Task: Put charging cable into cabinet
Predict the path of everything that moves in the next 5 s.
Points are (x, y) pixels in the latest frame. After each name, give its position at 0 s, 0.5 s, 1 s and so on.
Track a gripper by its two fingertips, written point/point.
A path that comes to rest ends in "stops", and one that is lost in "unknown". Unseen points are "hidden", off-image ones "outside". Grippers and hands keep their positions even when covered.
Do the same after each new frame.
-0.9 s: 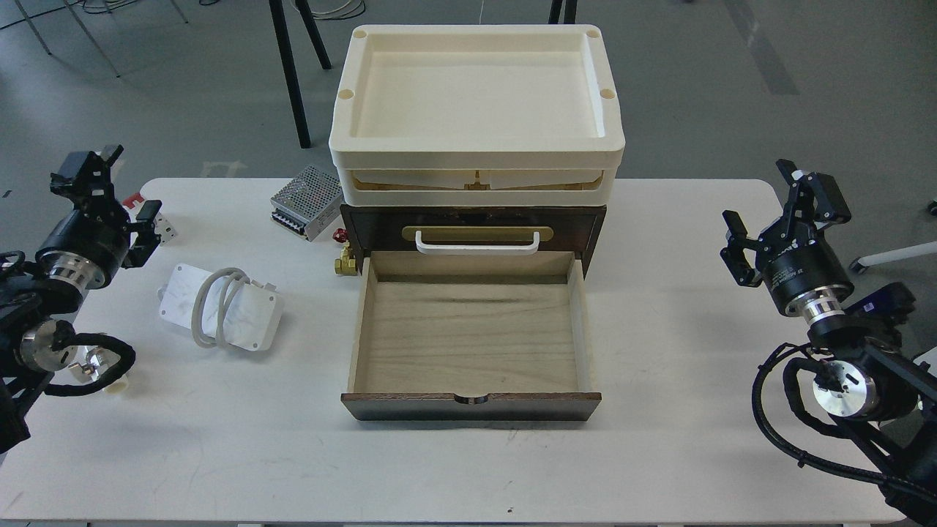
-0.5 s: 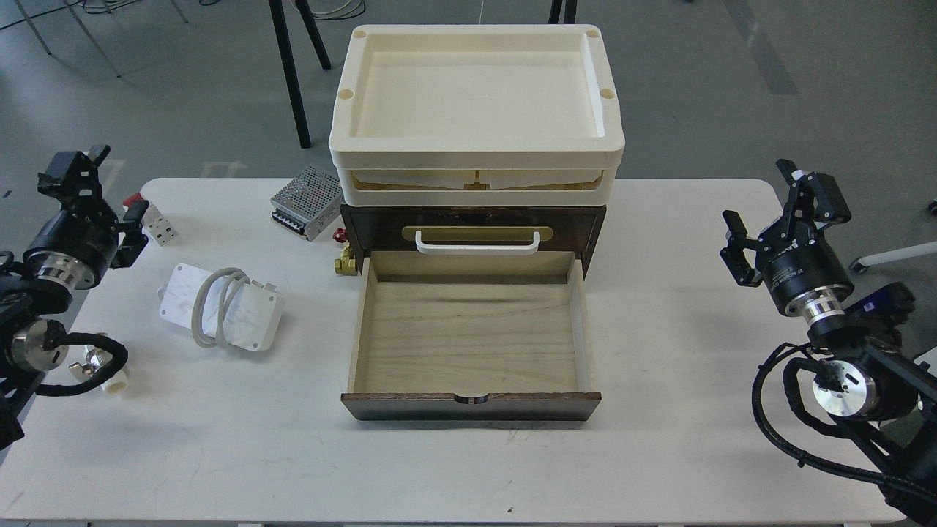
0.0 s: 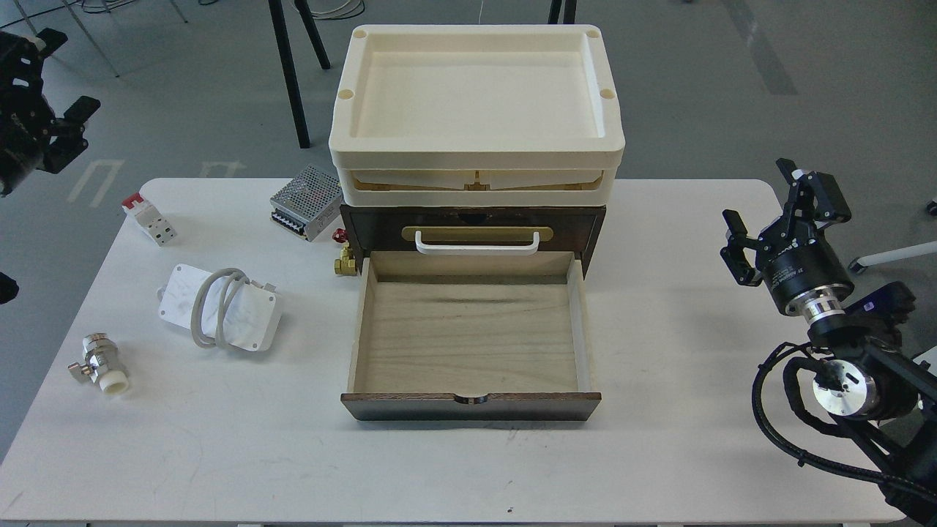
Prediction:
white charger with coiled cable: (220, 307) (220, 307) (220, 307) (222, 307) (224, 306) (220, 305) (177, 261) (91, 87) hidden (423, 75) (465, 216)
robot's left gripper: (66, 49)/(94, 110) (206, 114)/(167, 125) (198, 269)/(149, 256) (204, 303)/(158, 291) (211, 298)/(190, 293) (198, 305)/(198, 305) (156, 265)/(156, 265) (66, 114)/(66, 114) outside (348, 38)/(347, 38) (422, 209)/(421, 208)

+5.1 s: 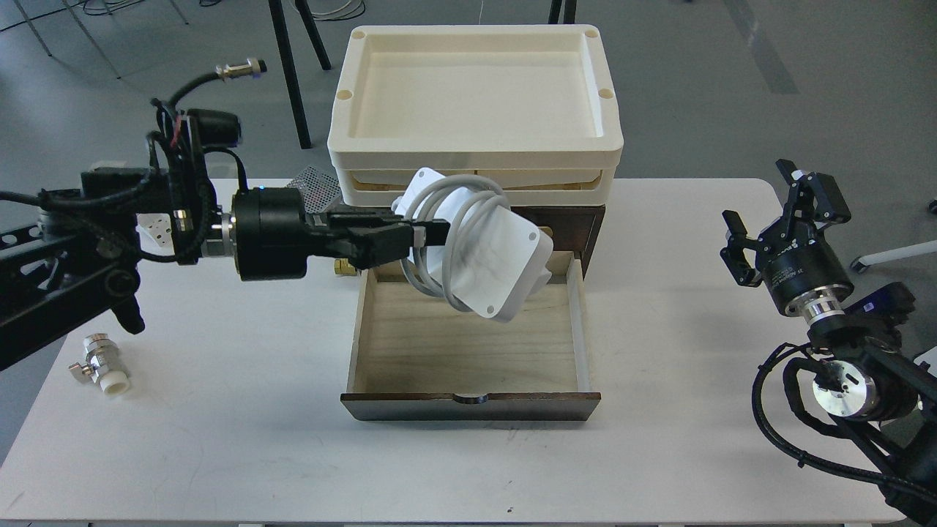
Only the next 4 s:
white charger with coiled cable: (473, 244) (455, 306) (459, 326) (453, 336) stops
robot's left gripper: (428, 248)/(428, 248) (428, 306)/(427, 306) (434, 329)/(432, 327) (436, 342)/(415, 331) (445, 341)/(415, 326) (431, 296)/(401, 283) (318, 241)/(289, 246) (170, 169)/(186, 220) (186, 159)/(226, 207)

